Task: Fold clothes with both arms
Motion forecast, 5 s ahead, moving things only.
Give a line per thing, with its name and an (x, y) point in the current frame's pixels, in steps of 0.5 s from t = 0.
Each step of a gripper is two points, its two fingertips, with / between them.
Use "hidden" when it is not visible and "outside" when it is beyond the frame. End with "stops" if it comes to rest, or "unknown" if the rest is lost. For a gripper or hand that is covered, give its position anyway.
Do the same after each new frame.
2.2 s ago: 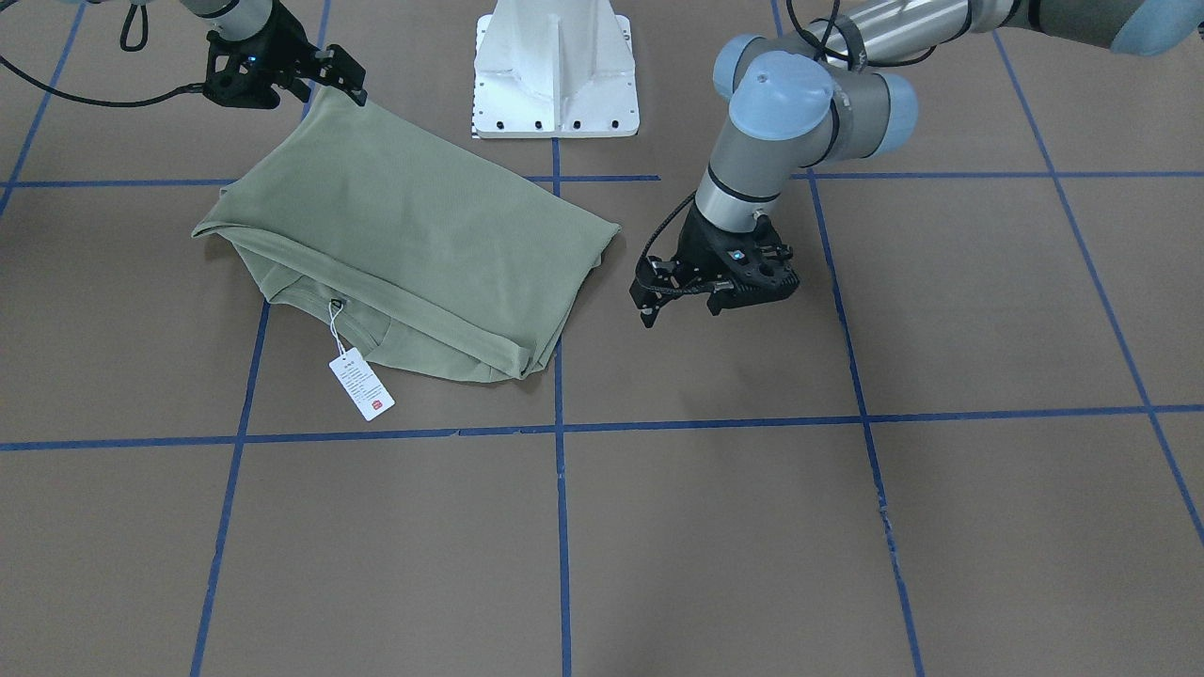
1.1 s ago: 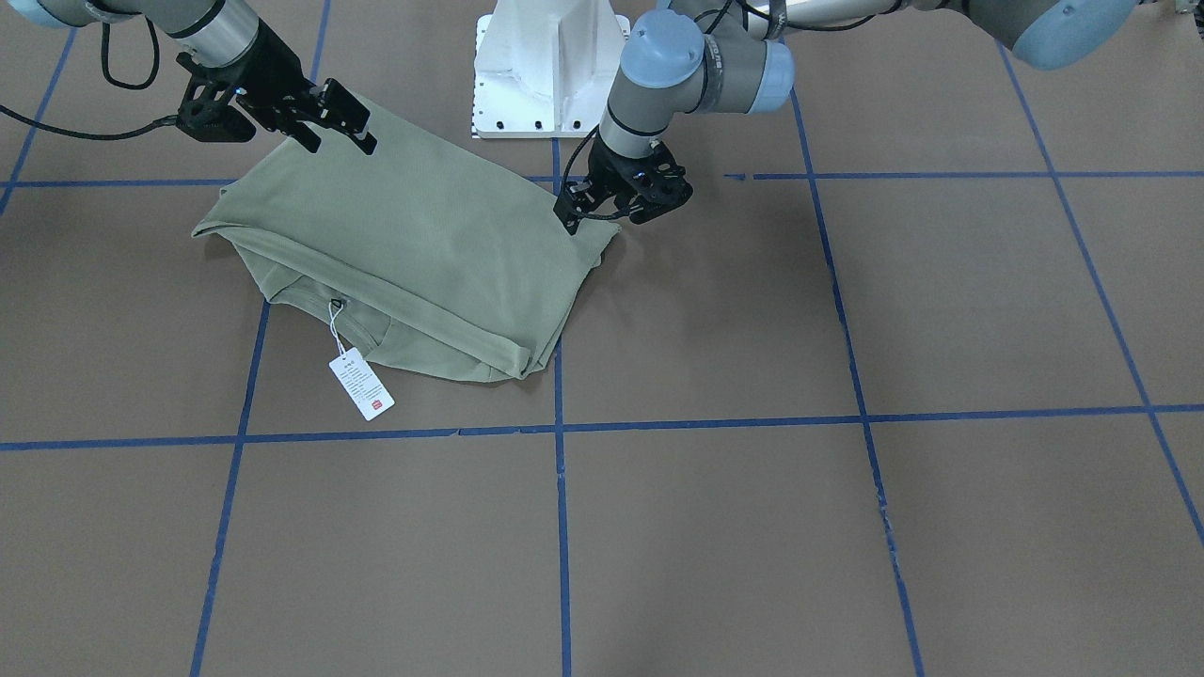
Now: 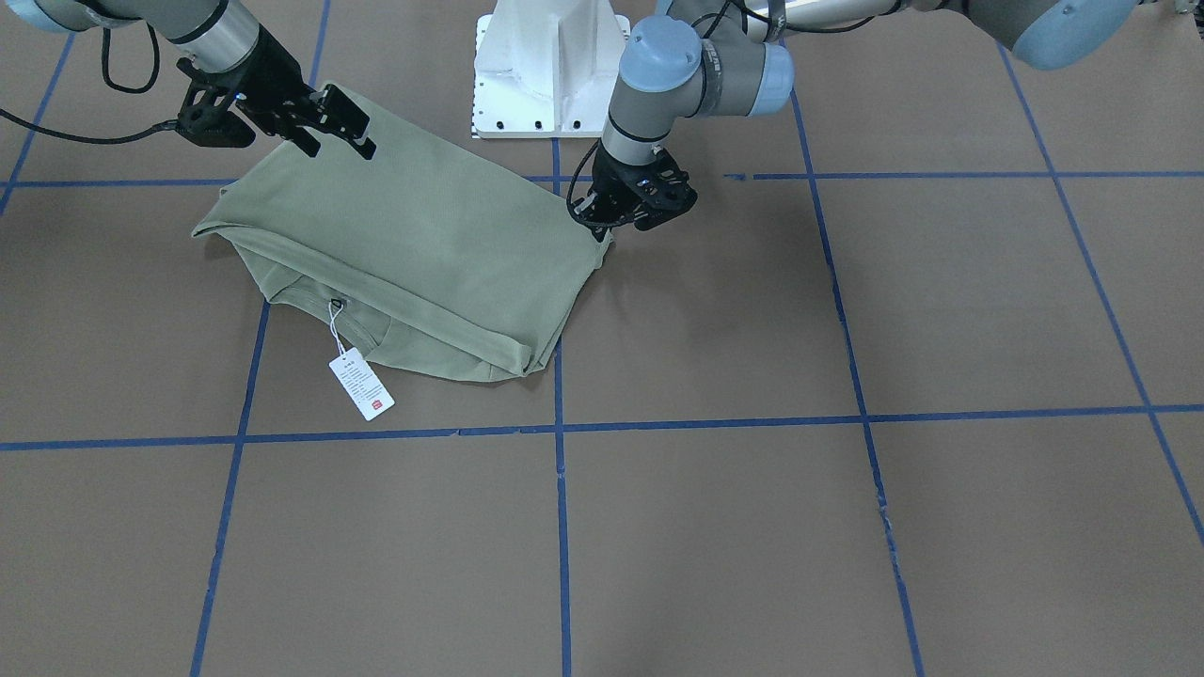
green shirt with tag: (408, 246) (450, 277) (490, 308) (505, 342) (521, 375) (536, 408) stops
robot's left gripper: (602, 236)/(596, 239) (635, 280)/(633, 281) (691, 365)/(689, 365) (709, 475)/(707, 476) (661, 543)/(658, 544) (658, 570)/(651, 571) (741, 559)/(675, 563) (773, 482)/(703, 483) (761, 413)/(686, 413) (760, 402)/(685, 402) (755, 400)/(681, 400)
robot's right gripper: (372, 156)/(320, 154) (366, 161)/(315, 159) (367, 176)/(316, 174) (375, 192)/(324, 189) (374, 195)/(323, 193) (380, 196)/(329, 194) (389, 215)/(328, 218) (451, 251)/(385, 257) (463, 256)/(401, 268) (456, 262)/(395, 275) (431, 271)/(369, 283)

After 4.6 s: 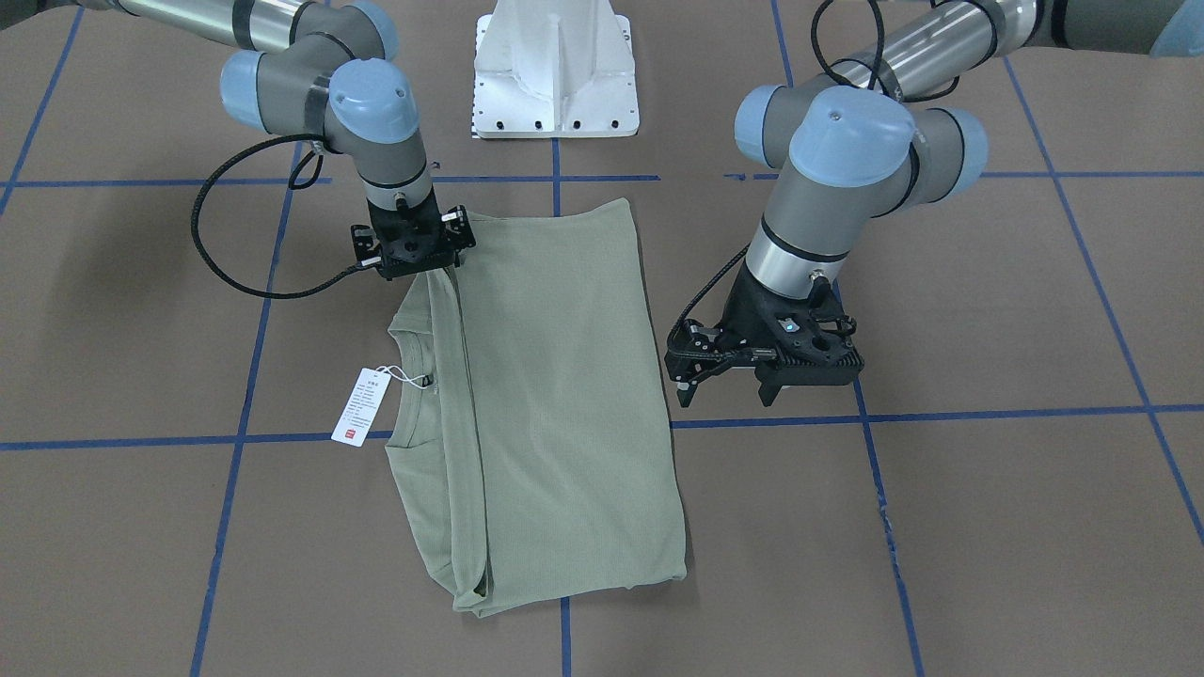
robot's left gripper: (760, 401)/(685, 401) (755, 400)/(680, 400) (748, 398)/(673, 397) (744, 397)/(668, 394) (729, 374)/(651, 363) (721, 357)/(641, 342) (719, 351)/(640, 334) (722, 352)/(643, 336) (726, 350)/(648, 334) stops
robot's right gripper: (454, 264)/(392, 277) (423, 273)/(361, 284) (374, 270)/(307, 280) (434, 301)/(367, 314) (451, 332)/(385, 347) (455, 359)/(388, 374) (433, 379)/(365, 395) (417, 390)/(347, 407) (409, 403)/(338, 420) (458, 445)/(386, 465) (469, 465)/(398, 485)

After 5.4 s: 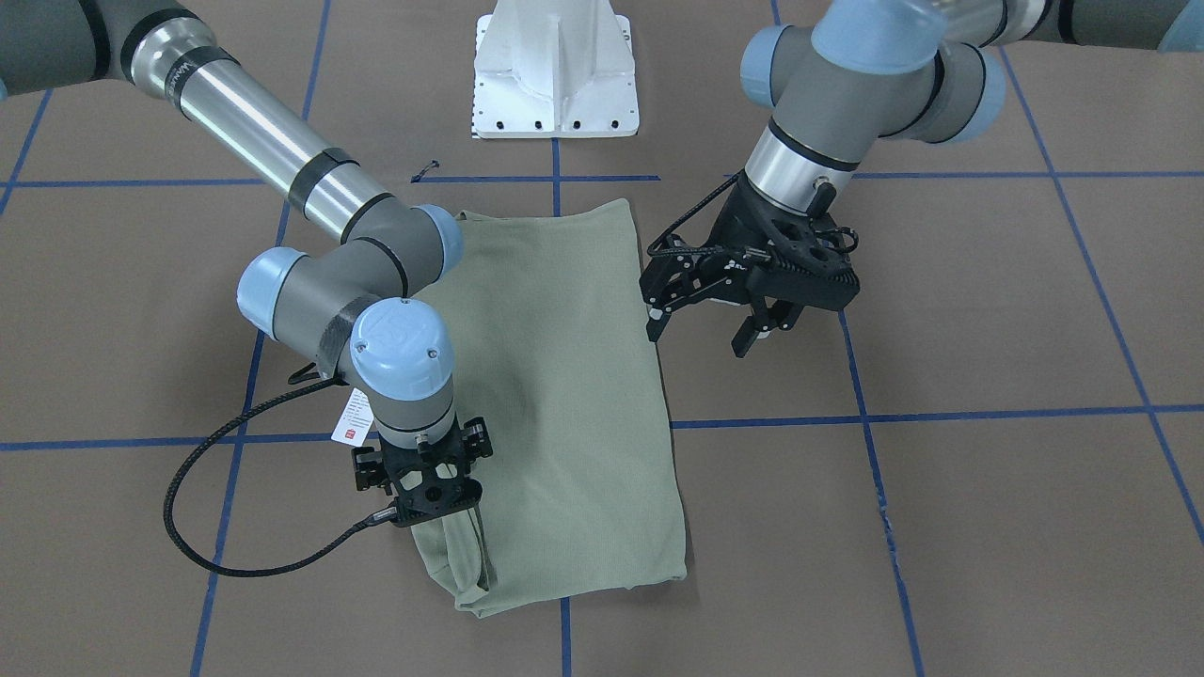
robot's left gripper: (732, 352)/(654, 337) (731, 351)/(653, 335) (730, 351)/(652, 335) (734, 347)/(658, 334) (711, 303)/(647, 302) (651, 248)/(598, 262) (629, 209)/(583, 231) (631, 202)/(588, 226) (634, 213)/(596, 235) (639, 218)/(609, 236) (635, 216)/(607, 232)
robot's right gripper: (463, 468)/(393, 488) (441, 481)/(369, 501) (405, 500)/(330, 523) (414, 497)/(337, 522) (376, 420)/(298, 442) (341, 327)/(263, 342) (347, 297)/(271, 308) stops

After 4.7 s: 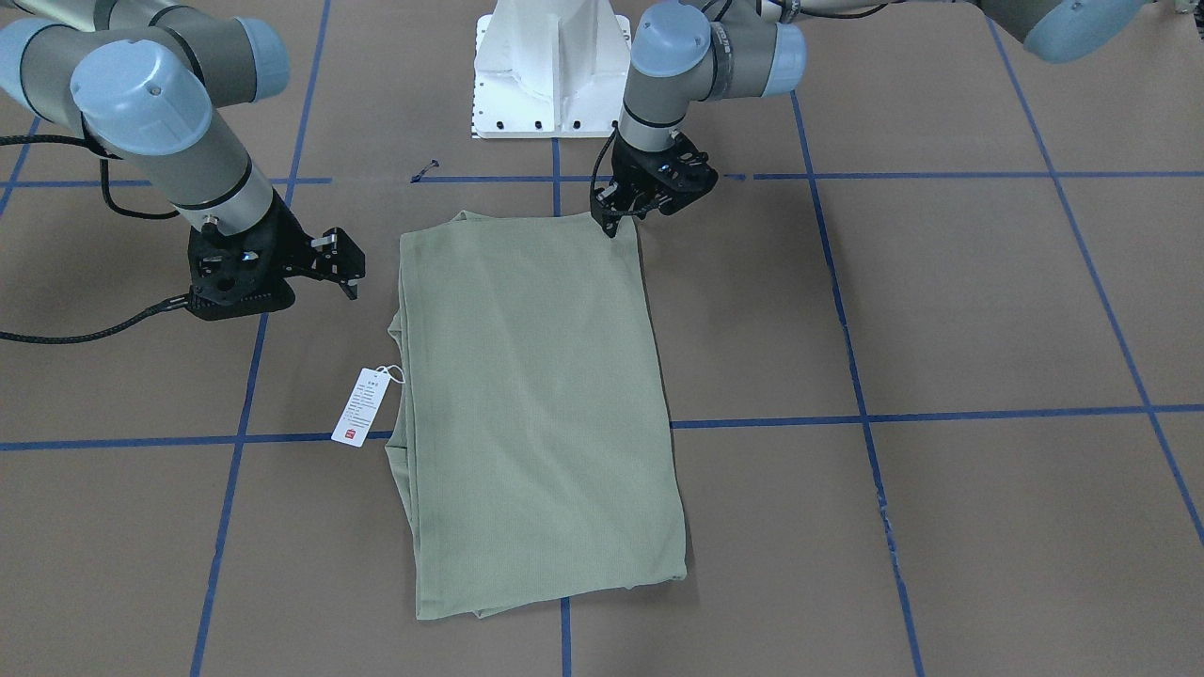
robot's left gripper: (637, 217)/(608, 234) (634, 217)/(608, 232) (621, 221)/(613, 225) (610, 208)/(609, 209) stops
robot's right gripper: (352, 294)/(278, 306) (349, 294)/(275, 306) (349, 293)/(275, 305) (370, 281)/(298, 287) (432, 234)/(369, 223) (452, 222)/(400, 200) (456, 222)/(406, 198) (456, 229)/(407, 204) (464, 235)/(415, 210) (464, 234)/(417, 211) (450, 227)/(436, 220)

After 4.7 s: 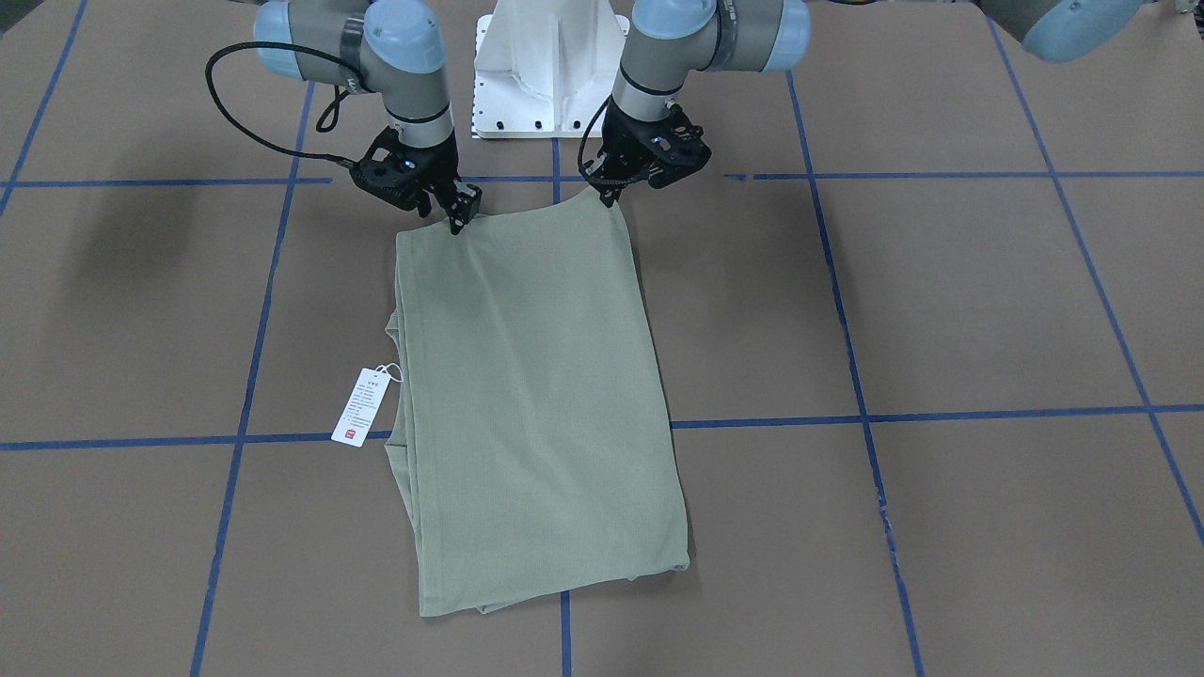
green shirt with tag: (534, 406) (530, 398) (533, 383) (539, 362) (548, 341) (556, 320) (563, 323) (566, 347) stops
robot's left gripper: (607, 203)/(607, 204) (607, 203)/(606, 203) (608, 203)/(607, 203) (618, 161)/(618, 161) (620, 80)/(618, 80) (631, 102)/(630, 102) (648, 188)/(647, 188) (662, 277)/(661, 277) (712, 384)/(702, 388) (784, 413)/(731, 434) (882, 407)/(814, 421)
robot's right gripper: (458, 231)/(426, 215) (446, 225)/(441, 223) (454, 219)/(452, 218) (464, 189)/(462, 188) (485, 119)/(483, 119) (483, 143)/(481, 142) (494, 231)/(492, 230) (510, 329)/(507, 328) (492, 413)/(488, 410) (477, 456)/(429, 428) (329, 489)/(262, 460)

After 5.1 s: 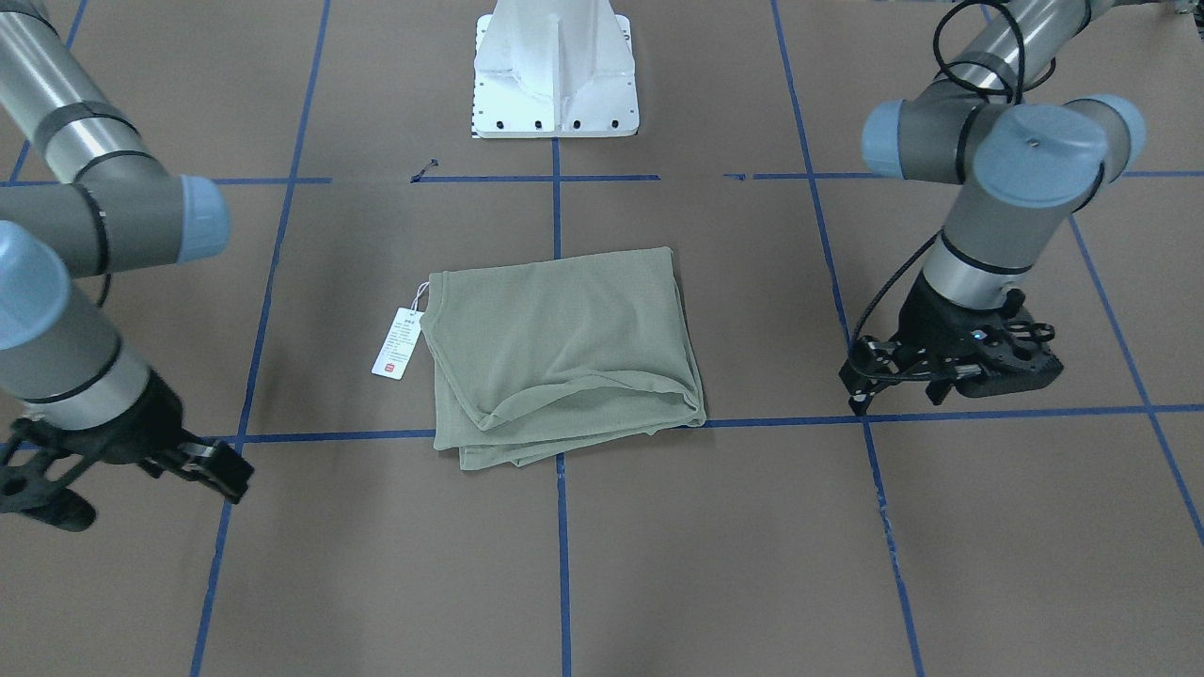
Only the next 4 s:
robot's left gripper: (928, 401)/(856, 410) (1162, 385)/(1075, 380) outside/(1200, 316) outside outside outside stops
robot's right gripper: (240, 494)/(166, 471) outside outside outside outside outside stops

